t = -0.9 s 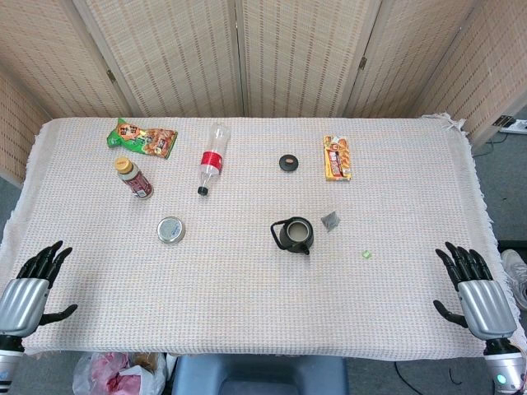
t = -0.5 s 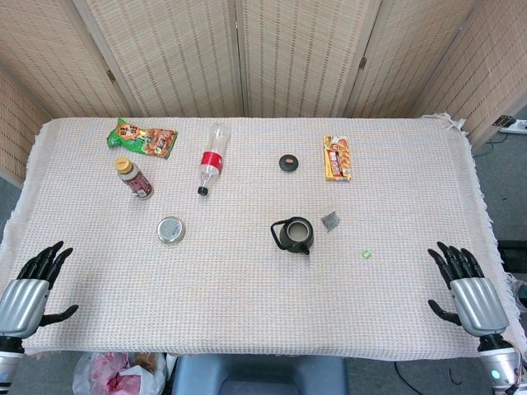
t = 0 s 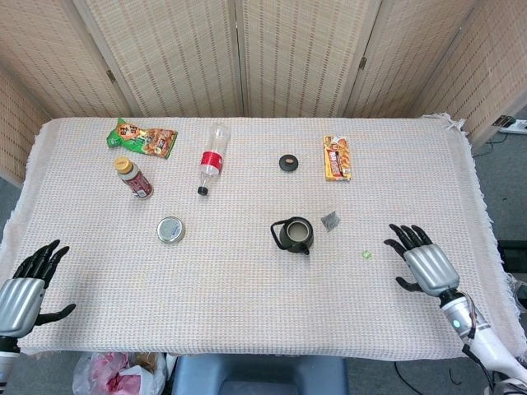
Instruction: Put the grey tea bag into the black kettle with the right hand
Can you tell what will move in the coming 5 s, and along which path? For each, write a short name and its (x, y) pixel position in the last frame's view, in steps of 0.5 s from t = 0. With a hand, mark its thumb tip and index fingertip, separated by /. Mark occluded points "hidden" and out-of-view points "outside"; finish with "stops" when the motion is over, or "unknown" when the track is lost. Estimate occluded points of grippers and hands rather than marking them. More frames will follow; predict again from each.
grey tea bag: (330, 221) (330, 221) (330, 221) (330, 221) (330, 221) (330, 221) (330, 221) (332, 225) (335, 251) (329, 250) (309, 226)
right robot hand: (396, 278)/(385, 242) (380, 260)/(368, 239) (375, 262)/(365, 244) (372, 261)/(363, 247) (369, 260)/(363, 248) (368, 258)/(365, 250) (367, 253)/(366, 246) (362, 239)/(361, 231) (349, 222)/(348, 214) (333, 215)/(332, 207) (322, 212)/(321, 204)

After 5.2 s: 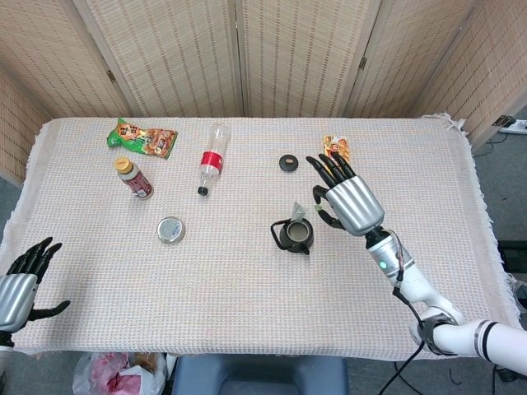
grey tea bag: (298, 212) (301, 231) (300, 231) (300, 231) (300, 231) (300, 231) (300, 231) (299, 231) stops
right robot hand: (319, 211)/(318, 203) (316, 213)/(315, 206) (321, 229)/(318, 222) (338, 268)/(328, 255) (358, 296)/(326, 259) (346, 264)/(322, 235) (329, 245)/(309, 224) (318, 246)/(298, 227) (313, 248)/(295, 231) (312, 251)/(295, 233) (333, 253)/(315, 230)

